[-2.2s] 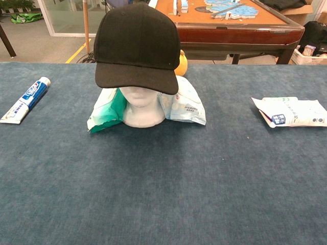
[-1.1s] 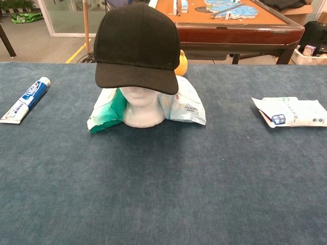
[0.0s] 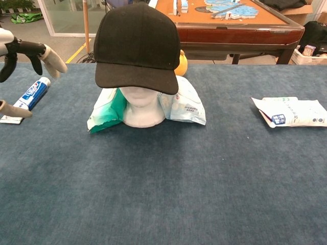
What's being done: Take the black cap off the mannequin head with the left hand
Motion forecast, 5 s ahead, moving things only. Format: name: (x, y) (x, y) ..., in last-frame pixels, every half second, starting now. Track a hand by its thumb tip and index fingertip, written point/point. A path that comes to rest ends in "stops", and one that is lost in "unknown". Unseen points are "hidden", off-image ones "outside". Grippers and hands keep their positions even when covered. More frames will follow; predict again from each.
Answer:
left robot hand: (31, 114)/(65, 70) (59, 114)/(91, 77) (73, 110)/(106, 72) (88, 109)/(121, 70) (83, 105)/(114, 67) (81, 104)/(114, 64) (96, 106)/(133, 56) (111, 101)/(141, 52) (124, 94)/(146, 51) (125, 82)/(141, 59) (123, 74)/(137, 64)

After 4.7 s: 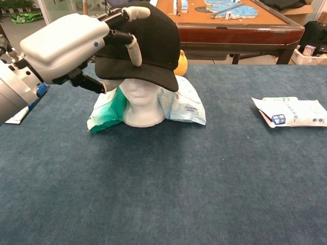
black baseball cap: (138, 44) (137, 45) (139, 40) (142, 34) (142, 32) (144, 28) (147, 23) (152, 21) (153, 18) (144, 17) (127, 18)
white foam mannequin head: (140, 67) (140, 68) (140, 67) (141, 65) (141, 67) (141, 64) (142, 58) (144, 56) (144, 52) (139, 51) (131, 53)
left robot hand: (124, 78)/(138, 65) (123, 71)/(136, 64) (128, 58)/(139, 54) (133, 43)/(143, 42) (136, 36)/(146, 33) (137, 30)/(146, 28) (136, 26)/(145, 25) (139, 25)/(148, 24) (143, 22)/(150, 22) (132, 19)/(140, 18) (113, 11)/(123, 6)

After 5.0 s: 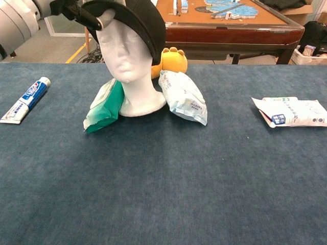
black baseball cap: (127, 18) (129, 19) (134, 23) (139, 24) (143, 28) (146, 29) (146, 29) (145, 27) (150, 18) (145, 21) (140, 28)
white foam mannequin head: (131, 53) (132, 57) (135, 63) (137, 64) (137, 68) (136, 67) (136, 67) (135, 65) (134, 61) (133, 62) (136, 68)
left robot hand: (113, 11)/(123, 6) (115, 7)/(124, 2) (120, 4)/(128, 0) (127, 4)/(134, 0) (135, 1)/(142, 0) (140, 0)/(146, 0) (137, 0)/(143, 0) (134, 0)/(140, 0) (128, 0)/(135, 0) (126, 0)/(134, 0) outside

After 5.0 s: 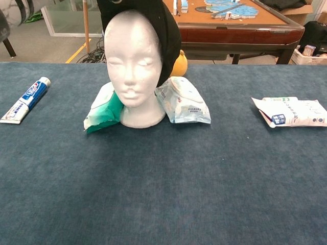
black baseball cap: (140, 28) (143, 28) (135, 26) (120, 20) (98, 20) (77, 28) (72, 35) (58, 38) (28, 56) (17, 80) (7, 90)

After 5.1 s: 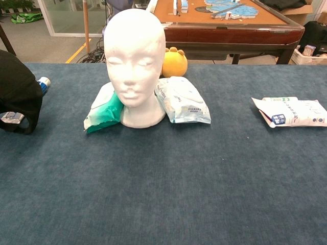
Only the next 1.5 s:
black baseball cap: (5, 91) (3, 101) (1, 112) (0, 135)

